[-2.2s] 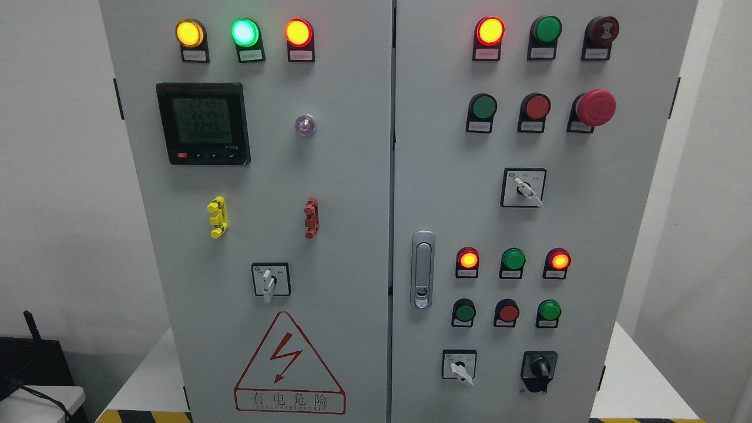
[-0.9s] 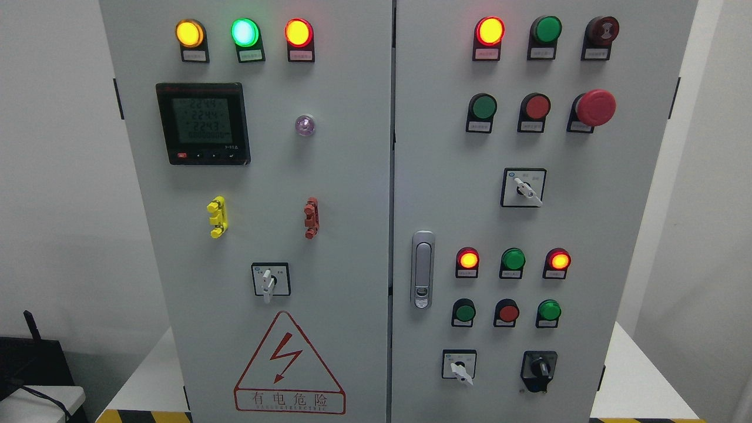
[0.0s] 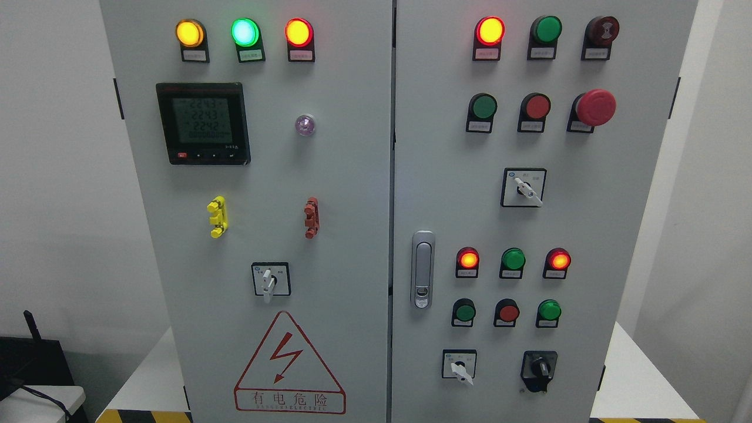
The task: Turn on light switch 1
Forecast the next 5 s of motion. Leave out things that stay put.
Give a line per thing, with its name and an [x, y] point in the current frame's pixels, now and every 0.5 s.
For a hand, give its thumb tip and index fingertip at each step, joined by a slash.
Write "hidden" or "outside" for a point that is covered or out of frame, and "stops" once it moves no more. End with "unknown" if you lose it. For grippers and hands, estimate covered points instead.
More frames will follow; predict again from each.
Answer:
dark grey robot hand: outside outside outside outside [60, 361]/[71, 375] [112, 347]/[116, 360] [169, 332]/[166, 344] [227, 316]/[216, 327] [246, 302]/[230, 313] [259, 297]/[241, 309] [267, 294]/[248, 306]

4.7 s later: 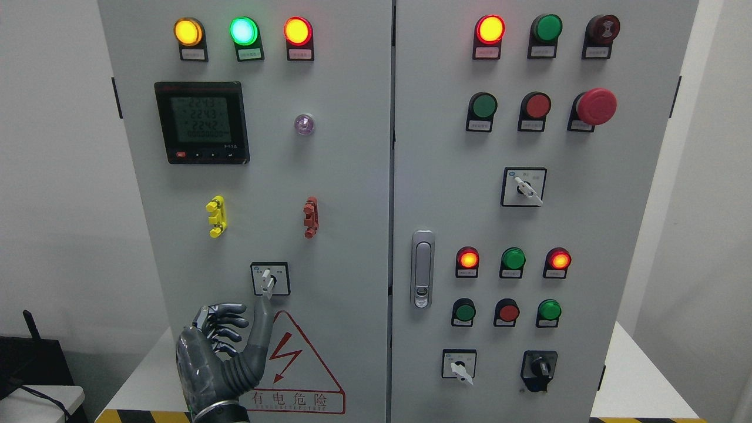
dark grey robot hand: [263, 296]/[244, 308] [268, 293]/[249, 306] [272, 287]/[254, 300] [274, 283]/[258, 295] [275, 281]/[260, 294] stops

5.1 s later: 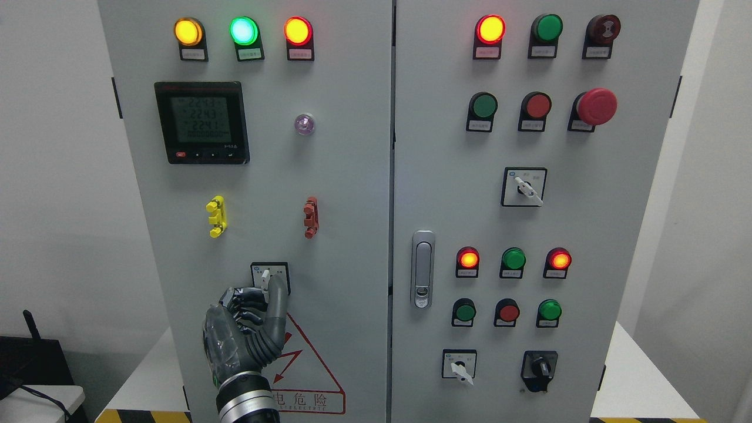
dark grey robot hand: [277, 276]/[262, 290] [278, 275]/[262, 290] [277, 275]/[263, 290] [275, 275]/[263, 290] [271, 274]/[261, 289] [266, 274]/[259, 288] [261, 275]/[256, 289] [262, 274]/[255, 289] [271, 271]/[255, 290] [270, 282]/[256, 301] [269, 293]/[257, 313]

